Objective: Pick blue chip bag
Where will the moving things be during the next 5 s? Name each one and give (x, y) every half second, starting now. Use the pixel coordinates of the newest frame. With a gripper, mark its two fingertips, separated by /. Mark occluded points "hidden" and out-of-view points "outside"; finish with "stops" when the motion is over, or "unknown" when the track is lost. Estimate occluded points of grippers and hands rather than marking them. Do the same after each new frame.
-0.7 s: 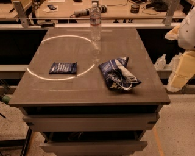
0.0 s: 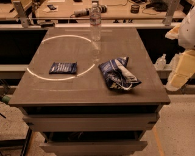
blue chip bag: (119, 74) (119, 74) (119, 74) (119, 74) (119, 74) (119, 74) (119, 74) (119, 74) (118, 71) (117, 68) (115, 65)
robot gripper: (170, 88)/(167, 36) (158, 89)/(159, 41) (142, 86)/(150, 44) (127, 80)/(141, 45) (118, 78)/(133, 48) (113, 83)/(128, 54) (111, 91)/(126, 62) (111, 91)/(125, 63) (112, 86)/(123, 65) (114, 79)/(120, 66) (115, 70)/(117, 63)

